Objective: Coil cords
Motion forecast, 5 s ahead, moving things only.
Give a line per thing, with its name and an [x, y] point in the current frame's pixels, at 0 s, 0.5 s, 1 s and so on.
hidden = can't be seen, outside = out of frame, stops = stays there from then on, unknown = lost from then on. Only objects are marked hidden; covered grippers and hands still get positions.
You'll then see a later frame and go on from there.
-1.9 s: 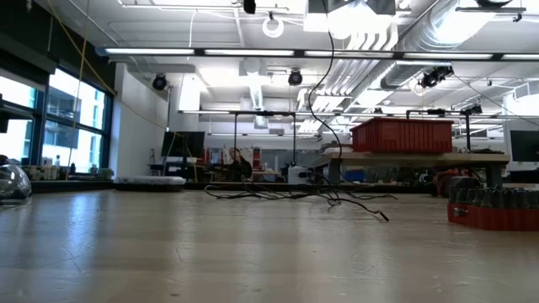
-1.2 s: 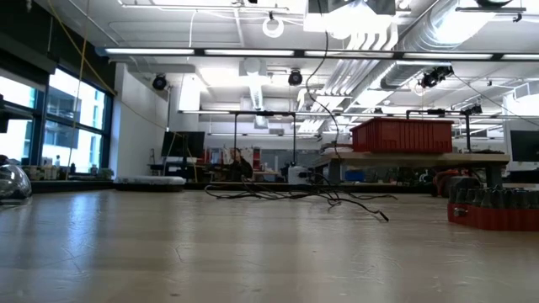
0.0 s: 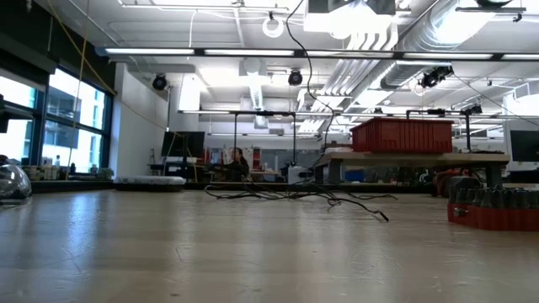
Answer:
black cord: [309, 157] [295, 157] [303, 157] [299, 157] [295, 157] [285, 158] [284, 158] [284, 158] [287, 158] [291, 157] [291, 157]

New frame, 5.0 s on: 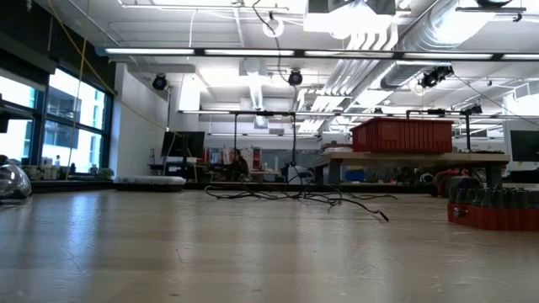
black cord: [291, 157] [284, 157] [278, 157] [268, 157] [264, 156] [269, 156] [272, 155] [266, 155] stops

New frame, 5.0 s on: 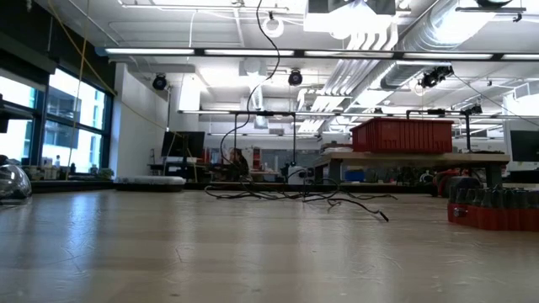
black cord: [265, 155] [266, 155] [270, 155] [273, 155] [277, 155] [282, 156] [285, 157] stops

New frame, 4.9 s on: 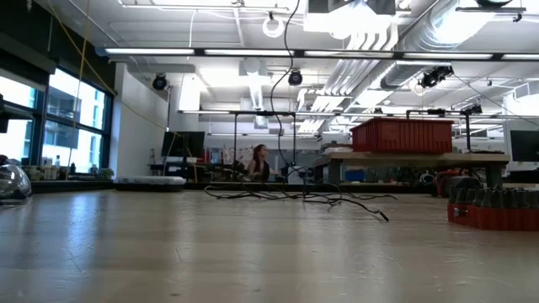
black cord: [287, 157] [286, 157] [287, 157] [275, 157] [272, 157] [282, 157] stops

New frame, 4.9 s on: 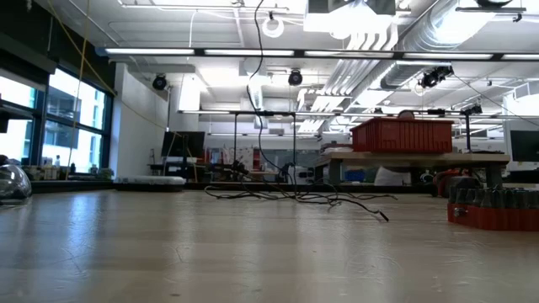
black cord: [279, 158] [278, 158] [278, 158] [280, 158] [285, 157] [291, 157] [296, 157] [292, 157] stops

